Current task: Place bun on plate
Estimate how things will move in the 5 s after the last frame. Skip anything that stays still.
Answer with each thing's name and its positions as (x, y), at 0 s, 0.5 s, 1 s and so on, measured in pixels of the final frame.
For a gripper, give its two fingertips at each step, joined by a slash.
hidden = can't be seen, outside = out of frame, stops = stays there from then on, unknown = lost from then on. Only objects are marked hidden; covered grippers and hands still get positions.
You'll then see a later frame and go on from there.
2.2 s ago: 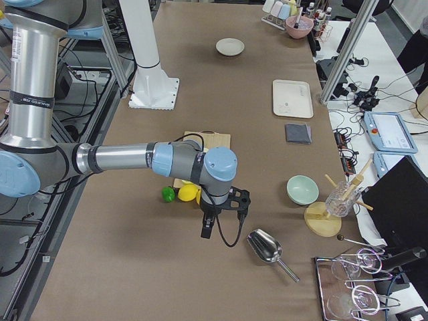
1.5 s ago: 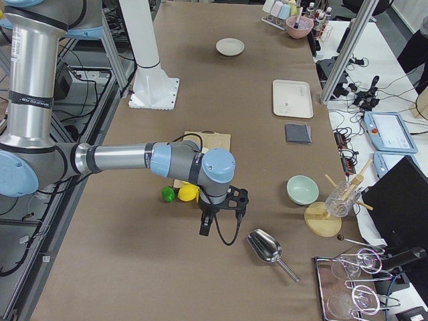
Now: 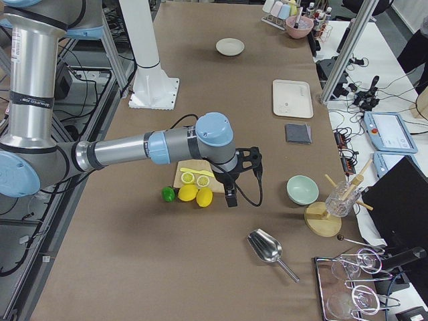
round cream plate: (230, 47) (230, 47) (230, 47) (230, 47) (230, 47) (233, 48) (237, 49) (240, 52) (234, 66) (227, 80) (223, 91)
robot's left gripper: outside (242, 3)/(239, 6) (237, 16)/(235, 20) (233, 29)/(231, 32) (231, 36)/(229, 39) (230, 40)/(229, 42) (231, 41)/(231, 41) (239, 47)/(239, 47) (235, 65)/(235, 65) (224, 79)/(224, 79) (222, 79)/(222, 81)
robot's right gripper: (231, 181)/(233, 204) (229, 177)/(231, 200) (229, 168)/(231, 189) (226, 160)/(227, 178) (224, 155)/(225, 172) (224, 154)/(225, 172) (224, 154)/(225, 172) (224, 153)/(225, 171) (225, 153)/(226, 170) (225, 153)/(226, 170) (226, 149)/(227, 167)

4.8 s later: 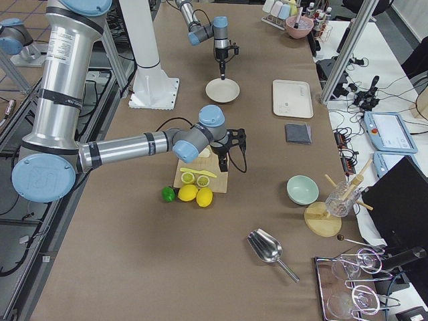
pale bun: (203, 152) (203, 152) (203, 152) (203, 152) (203, 152) (203, 152) (209, 136) (216, 114) (222, 96) (222, 93) (223, 90)
robot's left gripper: (222, 80)/(222, 81) (225, 73)/(224, 76) (230, 68)/(230, 72) (231, 67)/(231, 71) (231, 67)/(232, 70) (232, 67)/(232, 70) (234, 64)/(235, 67) (247, 42)/(247, 44) (253, 13)/(252, 17) outside/(244, 2) outside/(240, 1)
robot's right gripper: (225, 152)/(226, 169) (227, 141)/(227, 158) (220, 141)/(219, 155) (207, 148)/(205, 163) (205, 147)/(202, 161) (204, 150)/(203, 159) (207, 149)/(206, 151) (220, 124)/(220, 125) (223, 97)/(222, 99) (222, 89)/(222, 90) (222, 86)/(221, 92)

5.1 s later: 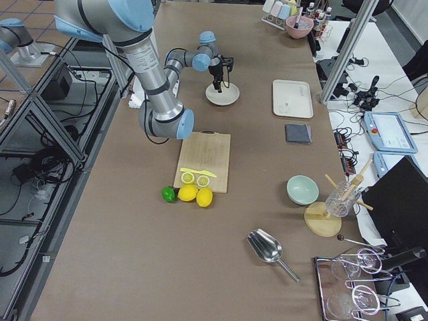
robot's right gripper: (222, 84)/(220, 93) (224, 81)/(222, 91) (237, 82)/(235, 93) (257, 113)/(259, 126) (249, 160)/(253, 179) (210, 205)/(209, 229) (200, 215)/(197, 240) stops

